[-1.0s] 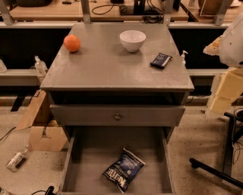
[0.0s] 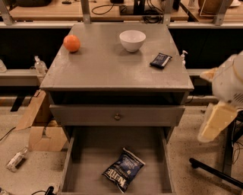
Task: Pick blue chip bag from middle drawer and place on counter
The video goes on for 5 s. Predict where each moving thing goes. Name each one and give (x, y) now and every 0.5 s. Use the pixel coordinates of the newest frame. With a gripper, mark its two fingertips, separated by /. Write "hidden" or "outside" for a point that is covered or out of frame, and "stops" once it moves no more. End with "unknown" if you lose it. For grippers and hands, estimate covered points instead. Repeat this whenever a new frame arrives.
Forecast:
blue chip bag: (124, 170) (124, 170) (124, 170) (124, 170) (124, 170) (124, 170) (124, 170) (124, 170) (123, 170) (121, 170) (118, 168)
robot gripper: (202, 141)/(200, 76) (189, 163)/(189, 105) (180, 161)/(184, 110) (172, 160)/(179, 112) (163, 168)/(170, 122) (144, 177)/(149, 135) (133, 181)/(137, 142) (125, 184)/(130, 148) (121, 185)/(126, 153) (120, 179)/(124, 158) (120, 174)/(123, 156)

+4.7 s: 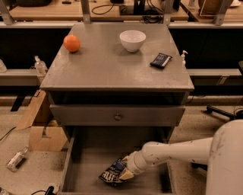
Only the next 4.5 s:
blue chip bag: (120, 171) (117, 166) (123, 149) (132, 124) (140, 100) (133, 65) (112, 50) (97, 47) stops
robot gripper: (119, 178)/(123, 160) (120, 172)/(123, 154) (127, 154)/(130, 135) (138, 129)/(140, 109) (148, 105)/(150, 84) (135, 70)/(142, 49) (112, 55)/(121, 38) (97, 52)/(106, 37) (95, 53)/(104, 37) (96, 51)/(105, 35)

